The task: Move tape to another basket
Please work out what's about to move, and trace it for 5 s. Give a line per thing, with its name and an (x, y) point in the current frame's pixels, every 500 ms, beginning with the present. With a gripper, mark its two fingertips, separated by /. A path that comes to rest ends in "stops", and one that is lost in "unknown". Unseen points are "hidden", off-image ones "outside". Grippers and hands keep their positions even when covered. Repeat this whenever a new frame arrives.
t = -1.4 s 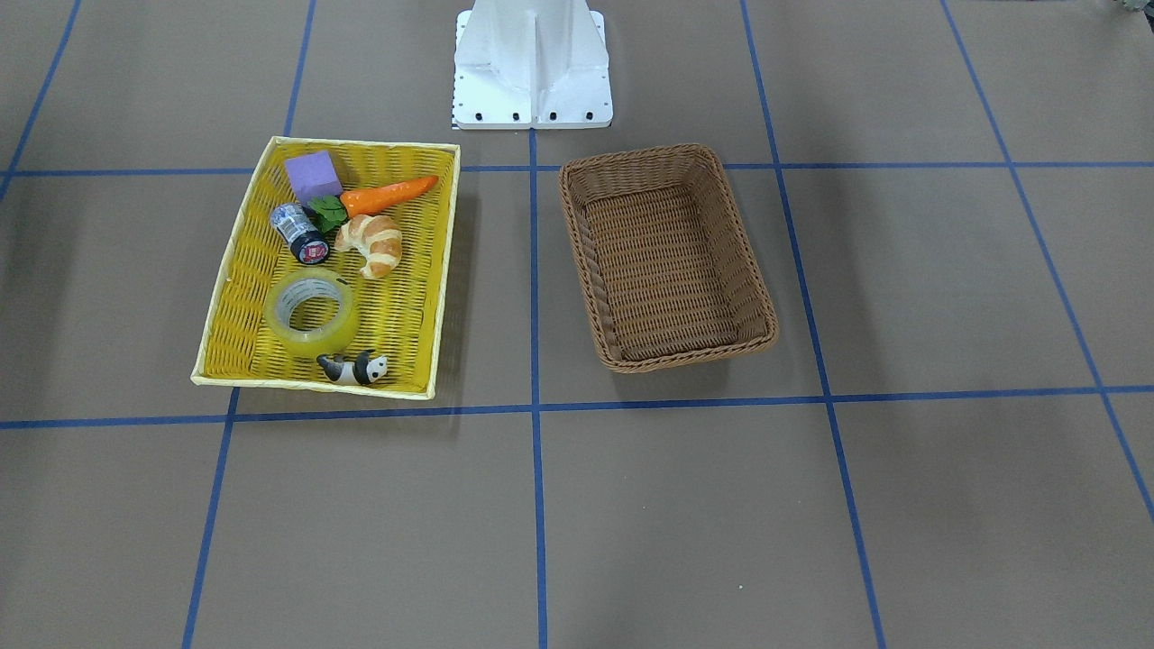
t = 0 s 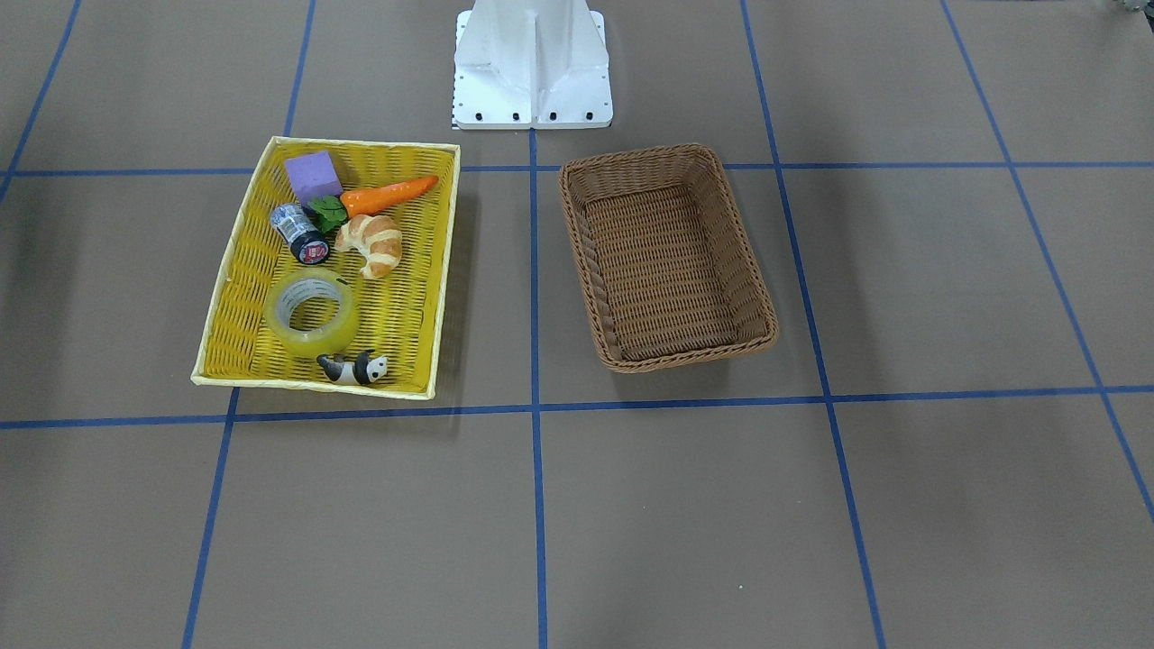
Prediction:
yellow tape roll: (314, 312) (314, 312) (314, 312) (314, 312) (314, 312) (314, 312) (314, 312) (314, 312) (339, 298) (368, 281) (397, 265)
robot's left gripper: outside outside outside outside outside outside outside outside outside outside outside/(1100, 274)
robot's right gripper: outside outside (54, 343)/outside (204, 328)/(127, 364) (274, 320)/(209, 357) (295, 309)/(234, 345) (306, 302)/(250, 336) (292, 315)/(268, 329) (286, 312)/(272, 321) (312, 294)/(297, 303) (375, 280)/(361, 289)

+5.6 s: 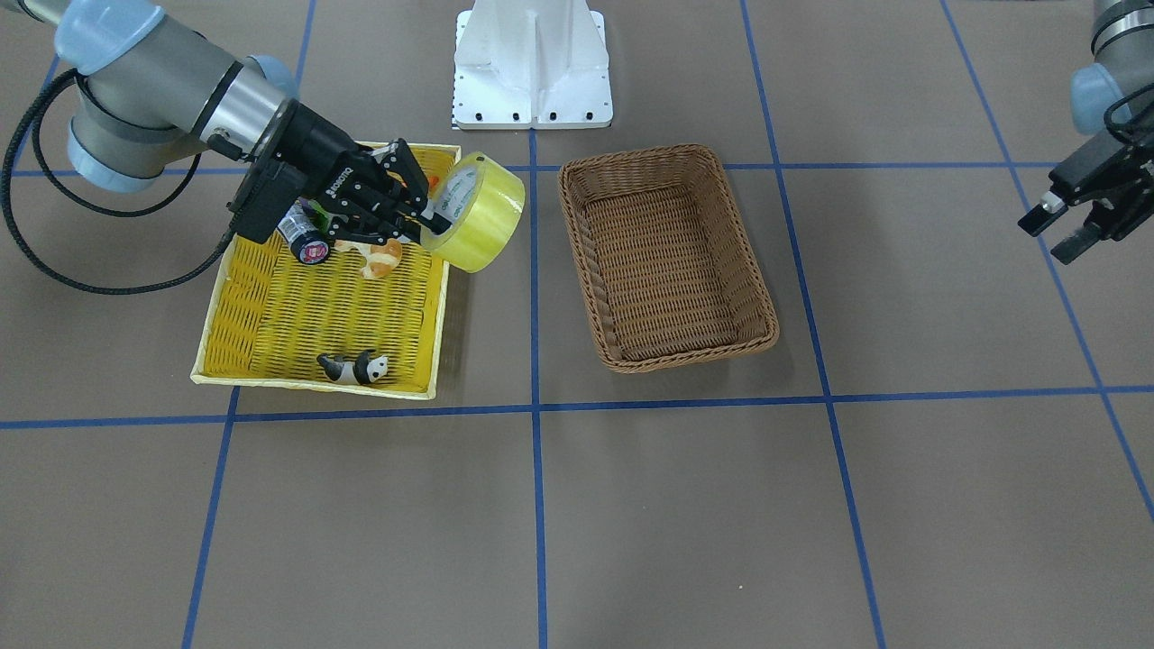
yellow tape roll: (474, 213) (521, 142) (568, 71) (594, 26) (591, 16) (589, 6) stops
robot's left gripper: (1059, 263)/(1025, 237) (945, 207)/(945, 169) (781, 136)/(779, 90) (747, 70)/(754, 16) outside outside outside outside outside outside outside
robot's right gripper: (448, 237)/(437, 248) (517, 171)/(509, 185) (581, 90)/(573, 106) (580, 25)/(574, 43) stops

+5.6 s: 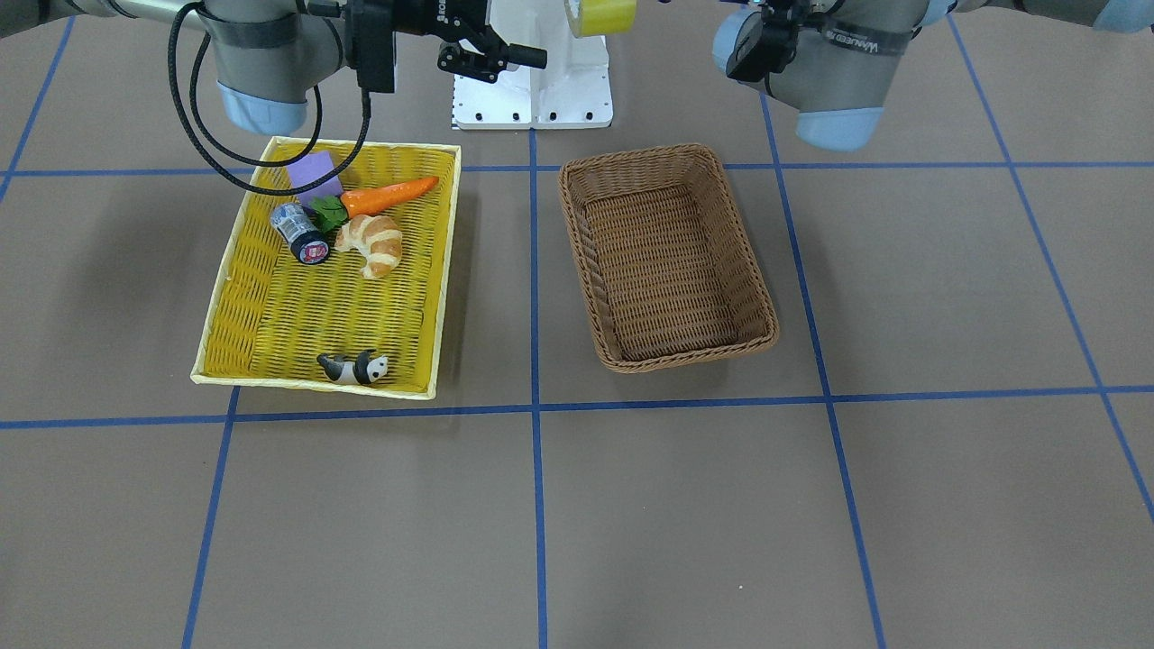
yellow tape roll: (600, 0) (605, 6) (629, 75) (655, 139) (673, 180) (684, 207) (689, 230) (688, 243) (685, 252) (681, 259) (676, 263)
robot's left gripper: outside outside (602, 60)/(598, 50) (624, 137)/(614, 132) (636, 175)/(624, 172) (652, 201)/(639, 198) (667, 225)/(653, 223) (653, 233)/(638, 231) (656, 247)/(642, 245) (686, 253)/(641, 246) (798, 248)/(729, 235)
robot's right gripper: outside/(553, 59) (521, 24)/(501, 102) (350, 172)/(317, 237) (207, 269)/(154, 327) (77, 361)/outside outside outside outside outside outside outside

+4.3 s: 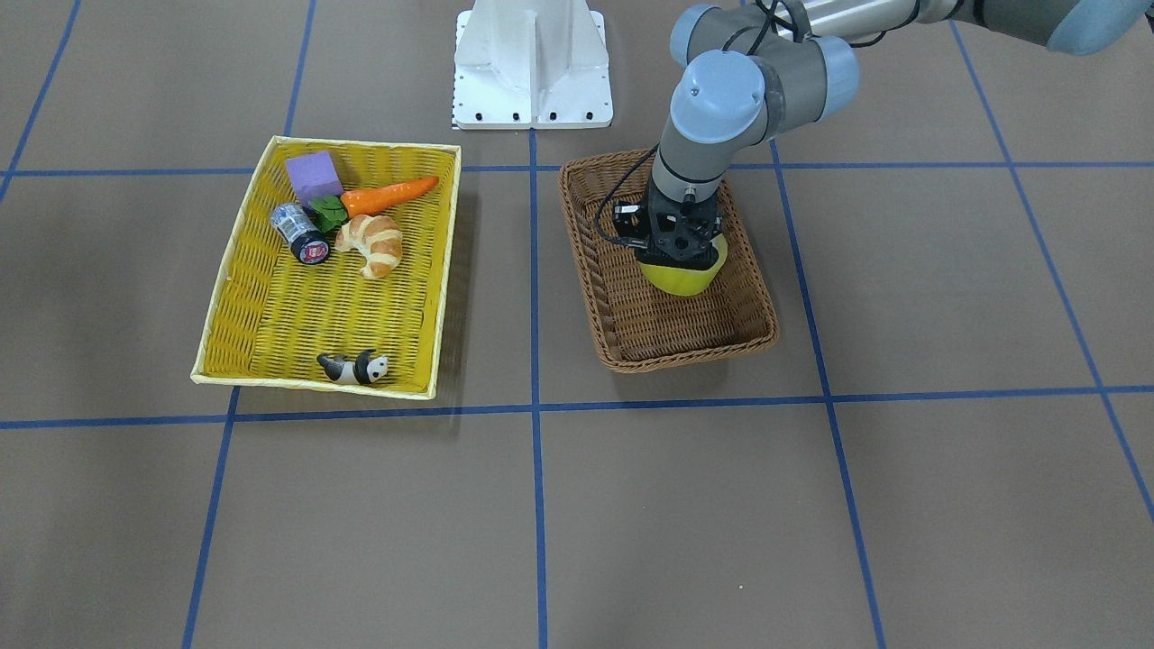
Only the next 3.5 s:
robot's left gripper: (663, 252)/(644, 250) (739, 247)/(673, 235) (919, 257)/(844, 245) (1121, 242)/(1044, 231) outside outside outside outside

